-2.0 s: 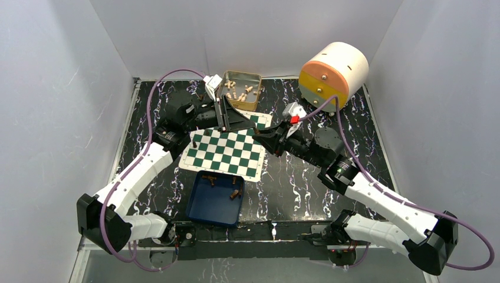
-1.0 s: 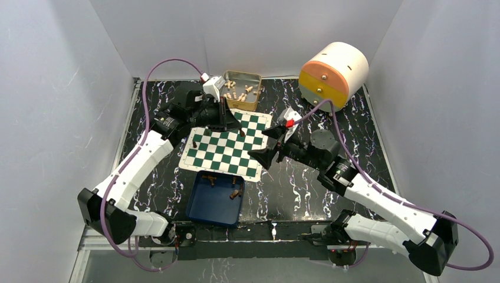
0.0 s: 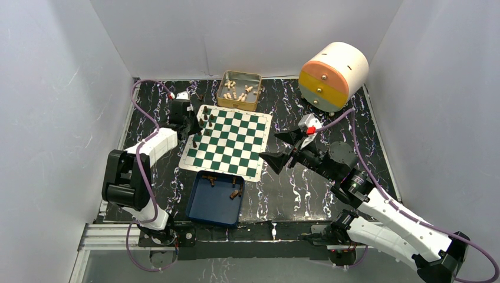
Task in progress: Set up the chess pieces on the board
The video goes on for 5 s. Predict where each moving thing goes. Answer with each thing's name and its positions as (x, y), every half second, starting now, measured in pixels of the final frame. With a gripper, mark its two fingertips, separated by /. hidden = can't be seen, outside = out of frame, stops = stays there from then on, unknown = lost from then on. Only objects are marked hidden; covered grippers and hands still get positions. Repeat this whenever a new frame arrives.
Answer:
left gripper: (201, 132)/(198, 134) (200, 134)/(197, 135) (200, 134)/(196, 136) (200, 134)/(196, 136) (202, 133)/(196, 136) (203, 124)/(196, 127) (201, 100)/(194, 104) (204, 99)/(198, 101) (203, 99)/(199, 100) (202, 98)/(198, 99) (199, 95)/(196, 98)
right gripper: (274, 134)/(259, 154) (274, 135)/(259, 154) (274, 135)/(259, 154) (274, 135)/(259, 154) (274, 136)/(259, 154) (274, 137)/(258, 155) (273, 137)/(257, 154) (269, 133)/(251, 150) (267, 131)/(250, 147) (270, 130)/(252, 146) (276, 129)/(257, 144)

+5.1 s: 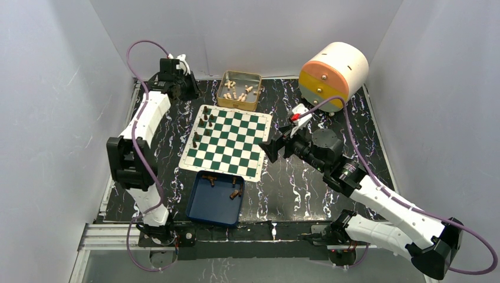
dark brown chess pawn: (197, 95) (226, 132) (237, 148) hidden hidden hidden hidden (237, 141) stops
left gripper: (198, 95)/(195, 97) (225, 130)/(223, 133) (236, 147)/(234, 150) (237, 149)/(235, 152) (237, 152)/(235, 155) (237, 146)/(235, 150) (238, 138)/(236, 142) (238, 130)/(236, 135) (239, 134)/(237, 137) stops
right gripper: (278, 129)/(259, 144) (257, 152)/(248, 156) (246, 148)/(241, 158) (240, 146)/(238, 156) (238, 150)/(237, 155) (238, 148)/(237, 152) (238, 145)/(237, 149) (238, 141)/(237, 145) stops

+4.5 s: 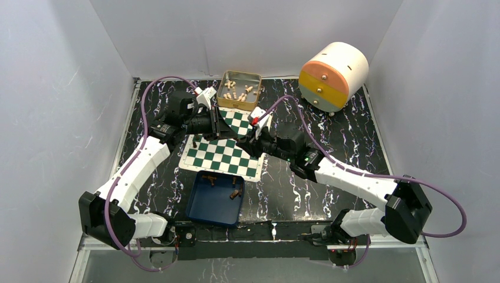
dark brown chess pawn: (237, 139) (237, 139) (231, 129) (220, 113) (216, 111) stops
left gripper: (238, 136)/(237, 138) (238, 136)/(237, 138) (231, 126)/(229, 128) (221, 111)/(218, 113) (217, 108)/(214, 109) (216, 107)/(213, 108) (216, 108)/(212, 108) (216, 108)/(212, 109) (217, 108)/(212, 109) (217, 106)/(210, 107) (214, 100)/(207, 101)
right gripper: (238, 139)/(236, 144) (239, 138)/(236, 144) (246, 135)/(238, 147) (257, 131)/(241, 150) (263, 128)/(245, 147) (264, 127)/(246, 145) stops

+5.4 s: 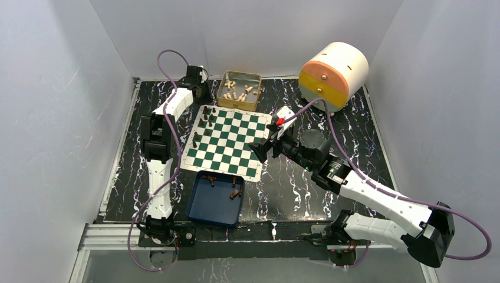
left gripper: (212, 101)/(205, 102) (214, 103)/(210, 104) (216, 106)/(212, 106) (216, 108)/(213, 109) (217, 108)/(214, 109) (217, 109)/(214, 109) (219, 87)/(214, 89) (207, 91)/(203, 97) (210, 92)/(206, 99) (213, 92)/(210, 100) (216, 92)/(213, 100)

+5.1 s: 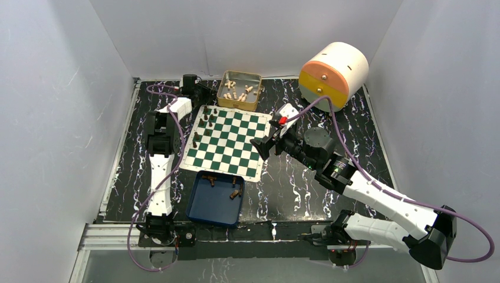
dark brown chess pawn: (214, 95) (214, 95) (214, 95) (207, 93) (198, 87) hidden (208, 141) stops
left gripper: (216, 92)/(213, 100) (218, 92)/(215, 99) (217, 94)/(215, 98) (209, 91)/(207, 94) (203, 97)/(201, 100) (212, 128)/(209, 130) (210, 139)/(207, 141) (210, 143)/(206, 145) stops
right gripper: (269, 121)/(250, 140) (270, 120)/(251, 139) (271, 120)/(251, 139) (272, 120)/(252, 139) (274, 121)/(255, 139) (278, 121)/(258, 140) stops

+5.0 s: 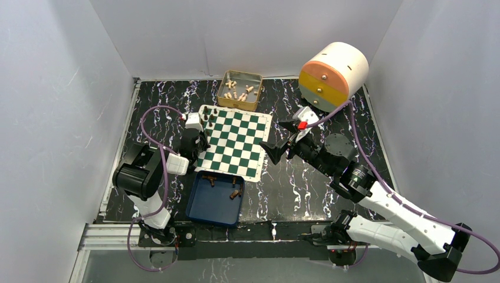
dark brown chess piece: (234, 194) (234, 194) (234, 194) (234, 194) (234, 194) (234, 194) (234, 194) (234, 194) (235, 182) (236, 169) (236, 167)
left gripper: (209, 145)/(206, 146) (209, 145)/(203, 144) (209, 136)/(202, 138) (211, 130)/(204, 133) (217, 160)/(210, 162) (228, 183)/(220, 184) (232, 188)/(226, 190) (236, 193)/(230, 196) (237, 182)/(232, 185) (237, 171)/(234, 174) (237, 169)/(234, 172)
right gripper: (277, 123)/(259, 142) (277, 123)/(259, 143) (277, 127)/(259, 145) (277, 135)/(259, 149) (273, 141)/(259, 149) (274, 141)/(260, 148) (277, 140)/(263, 147) (280, 138)/(266, 146) (271, 143)/(259, 150) (262, 148)/(252, 154) (245, 154)/(238, 159)

